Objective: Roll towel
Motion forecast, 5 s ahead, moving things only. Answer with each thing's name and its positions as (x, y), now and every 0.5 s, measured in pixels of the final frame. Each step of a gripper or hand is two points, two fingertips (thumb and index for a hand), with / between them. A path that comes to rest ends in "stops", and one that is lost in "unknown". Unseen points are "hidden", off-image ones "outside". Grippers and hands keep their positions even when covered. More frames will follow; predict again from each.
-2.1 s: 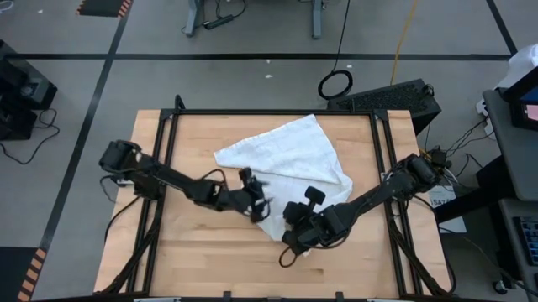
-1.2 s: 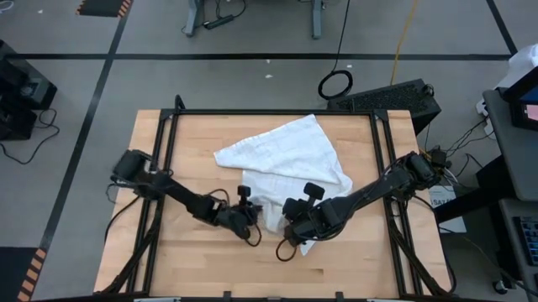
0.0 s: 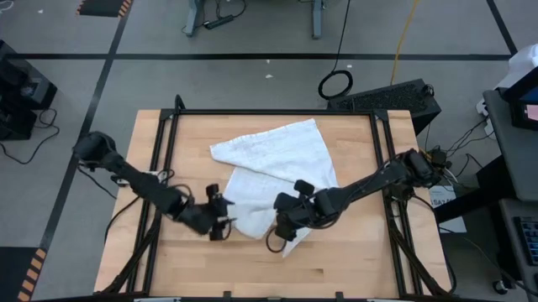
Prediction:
robot's left gripper: (236, 205)/(237, 219) (250, 217)/(253, 231) (253, 172)/(257, 180) (256, 206)/(257, 215) (259, 209)/(266, 231) (255, 199)/(266, 218) (232, 182)/(244, 200) (225, 163)/(235, 180) (253, 209)/(262, 232) (256, 196)/(270, 212) (237, 184)/(247, 196)
robot's right gripper: (282, 207)/(282, 207) (279, 197)/(279, 197) (281, 208)/(281, 208) (279, 198)/(279, 198) (277, 197)/(277, 197) (277, 200)/(277, 200) (284, 204)/(284, 204) (284, 202)/(284, 202) (279, 195)/(279, 195) (279, 198)/(279, 198) (288, 206)/(288, 206)

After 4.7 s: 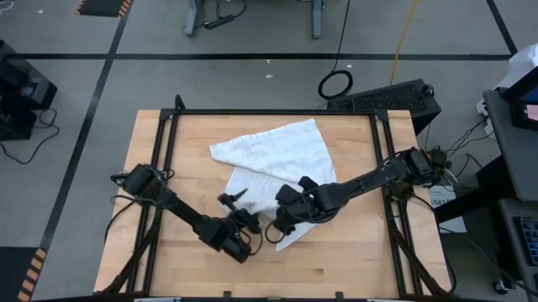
white towel: (281, 177) (282, 175) (282, 174) (282, 175) (282, 176) (282, 177) (282, 178) (282, 179) (280, 182) (278, 186) (275, 190)
robot's left gripper: (248, 188)/(261, 202) (229, 181)/(239, 193) (225, 188)/(231, 197) (228, 201)/(230, 207) (230, 207)/(230, 213) (235, 208)/(235, 210) (225, 227)/(225, 227) (229, 229)/(229, 229) (228, 235)/(228, 235) (216, 248)/(216, 249) (203, 261)/(203, 261)
robot's right gripper: (284, 202)/(284, 202) (289, 211)/(289, 211) (290, 220)/(290, 220) (286, 224)/(286, 224) (288, 226)/(288, 226) (289, 226)/(289, 226) (293, 245)/(295, 237) (302, 245)/(305, 235) (296, 189)/(296, 188) (298, 158)/(298, 157) (314, 138)/(314, 138)

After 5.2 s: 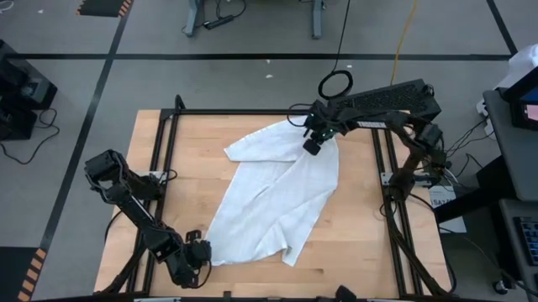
white towel: (274, 191) (273, 192) (273, 192) (273, 192) (273, 192) (273, 192) (273, 192) (272, 182) (270, 155) (265, 145) (259, 140)
robot's left gripper: (204, 264)/(204, 265) (224, 230)/(225, 235) (234, 166)/(238, 174) (223, 146)/(228, 153) (219, 138)/(224, 144) (217, 140)/(225, 145) (226, 146)/(235, 153) (229, 142)/(229, 143) (222, 82)/(222, 82) (209, 77)/(209, 77) (200, 65)/(200, 65)
robot's right gripper: (312, 139)/(313, 138) (318, 143)/(318, 143) (323, 119)/(325, 118) (320, 117)/(325, 114) (322, 118)/(325, 116) (322, 118)/(322, 118) (322, 118)/(322, 118) (323, 113)/(323, 113) (328, 72)/(328, 72) (324, 77)/(324, 77) (317, 68)/(317, 68)

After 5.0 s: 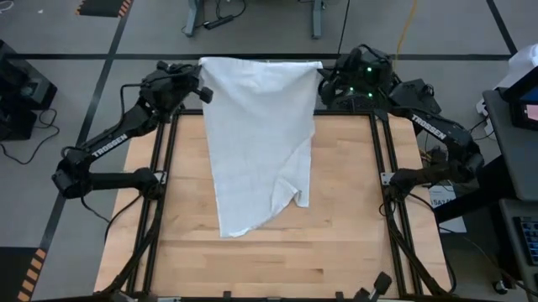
white towel: (259, 140) (264, 131) (260, 131) (254, 132) (253, 138) (252, 144) (251, 145) (252, 151) (256, 160) (262, 165) (262, 166)
robot's left gripper: (200, 65)/(200, 65) (202, 61)/(202, 61) (192, 53)/(192, 53) (197, 60)/(197, 60) (210, 70)/(210, 70) (214, 72)/(214, 72) (216, 73)/(216, 73) (216, 73)/(216, 73) (216, 73)/(217, 73) (222, 80)/(222, 80) (223, 84)/(223, 84)
robot's right gripper: (317, 68)/(317, 68) (329, 73)/(329, 73) (318, 74)/(318, 74) (308, 71)/(308, 71) (311, 86)/(312, 85) (311, 151)/(314, 144) (299, 175)/(299, 175) (304, 198)/(304, 198) (320, 216)/(320, 215) (311, 170)/(311, 170) (306, 122)/(306, 122)

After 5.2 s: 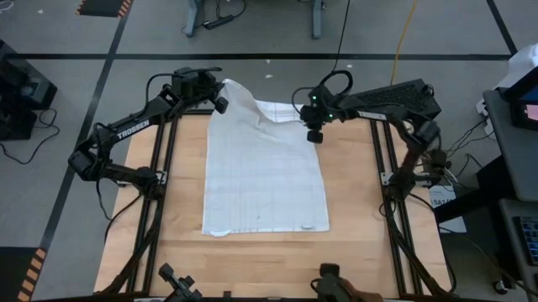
white towel: (262, 166) (262, 166) (262, 166) (262, 166) (263, 166) (264, 169) (265, 180) (265, 183) (265, 188) (266, 193) (266, 193)
hand on the right: (340, 295)/(340, 279) (338, 287)/(337, 268) (337, 285)/(337, 267) (336, 283)/(336, 266) (336, 283)/(337, 267) outside outside outside outside outside outside
robot's left gripper: (223, 84)/(223, 84) (222, 85)/(222, 85) (222, 85)/(222, 86) (222, 86)/(222, 87) (222, 86)/(222, 87) (217, 97)/(217, 97) (209, 128)/(209, 128) (205, 151)/(205, 151) (206, 165)/(206, 165) (207, 167)/(207, 167) (209, 146)/(209, 146)
robot's right gripper: (304, 124)/(304, 122) (306, 124)/(306, 119) (302, 122)/(302, 117) (305, 120)/(305, 117) (310, 115)/(310, 115) (326, 120)/(326, 120) (330, 139)/(330, 139) (331, 166)/(331, 166) (333, 185)/(333, 185) (335, 194)/(335, 194) (331, 173)/(331, 173)

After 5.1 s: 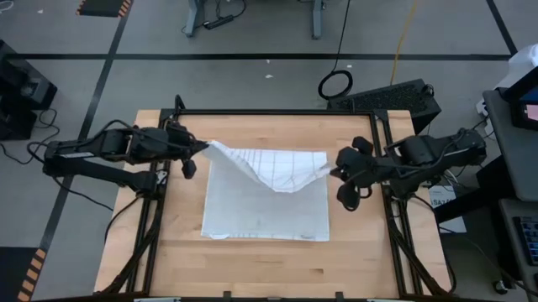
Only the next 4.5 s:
white towel: (266, 193) (266, 196) (265, 197) (265, 186) (266, 175) (266, 177) (266, 182) (266, 189) (265, 192) (265, 194)
robot's left gripper: (208, 144)/(208, 144) (204, 158)/(204, 158) (203, 166)/(203, 166) (208, 122)/(208, 123) (209, 92)/(209, 92) (210, 101)/(210, 101) (203, 112)/(203, 112) (201, 136)/(201, 136) (199, 147)/(199, 147) (198, 151)/(198, 151)
robot's right gripper: (331, 173)/(331, 173) (338, 191)/(338, 191) (334, 206)/(334, 206) (332, 144)/(332, 144) (338, 102)/(338, 102) (338, 116)/(338, 116) (339, 135)/(339, 135) (340, 155)/(340, 155) (342, 167)/(342, 167) (337, 180)/(337, 180)

